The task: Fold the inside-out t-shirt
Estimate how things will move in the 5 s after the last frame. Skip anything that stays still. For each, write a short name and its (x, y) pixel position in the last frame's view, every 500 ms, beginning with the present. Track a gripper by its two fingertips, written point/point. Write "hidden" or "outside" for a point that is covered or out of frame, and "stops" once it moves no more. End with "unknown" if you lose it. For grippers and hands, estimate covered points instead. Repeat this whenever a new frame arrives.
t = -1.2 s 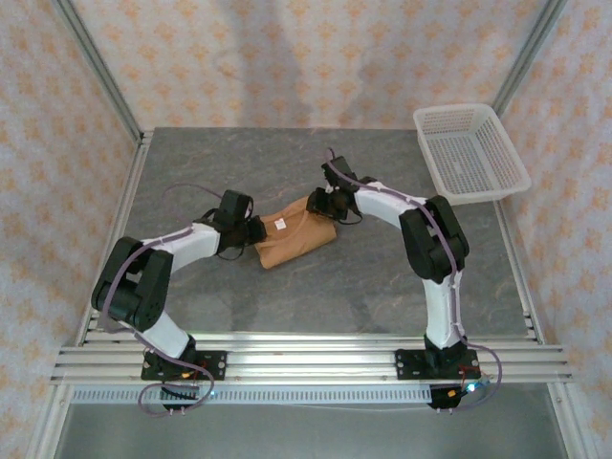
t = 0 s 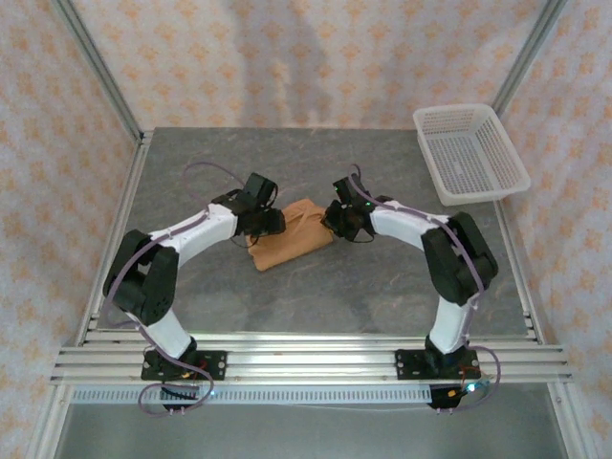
brown t-shirt: (290, 234) (290, 235) (290, 235) (290, 235) (290, 235) (290, 235) (288, 235) (281, 238) (280, 238) (252, 208) (237, 192)
robot's left gripper: (267, 228)/(280, 226) (267, 225)/(278, 221) (254, 215)/(270, 210) (250, 233)/(264, 230) (246, 226)/(256, 224) (277, 234)/(286, 230) (284, 238)/(294, 236) (270, 240)/(281, 240) (282, 239)/(295, 231) (243, 214)/(257, 207) (226, 191)/(240, 186)
robot's right gripper: (325, 224)/(329, 226) (316, 218)/(322, 221) (310, 208)/(325, 212) (314, 206)/(317, 206) (313, 199)/(313, 199) (321, 202)/(337, 205) (345, 202)/(361, 208) (344, 201)/(360, 207) (342, 200)/(357, 207) (346, 198)/(362, 205) (359, 195)/(376, 202)

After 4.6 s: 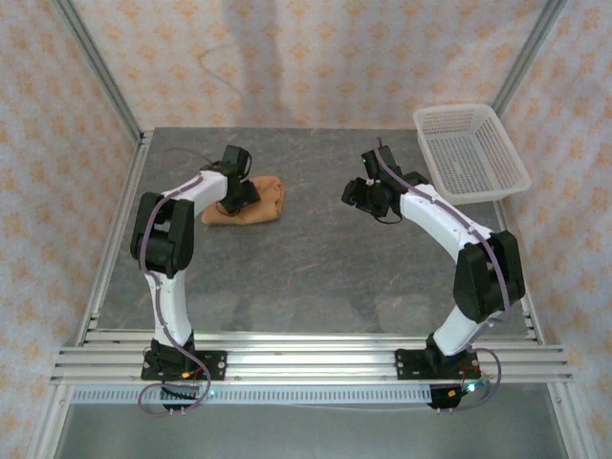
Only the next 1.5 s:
brown t-shirt: (245, 201) (234, 190) stops
robot's left gripper: (238, 206)/(252, 200) (225, 191)/(239, 186) (203, 179)/(230, 171) (186, 224)/(218, 222)
robot's right gripper: (349, 198)/(364, 205) (361, 195)/(377, 201) (391, 194)/(426, 203) (427, 204)/(463, 214)

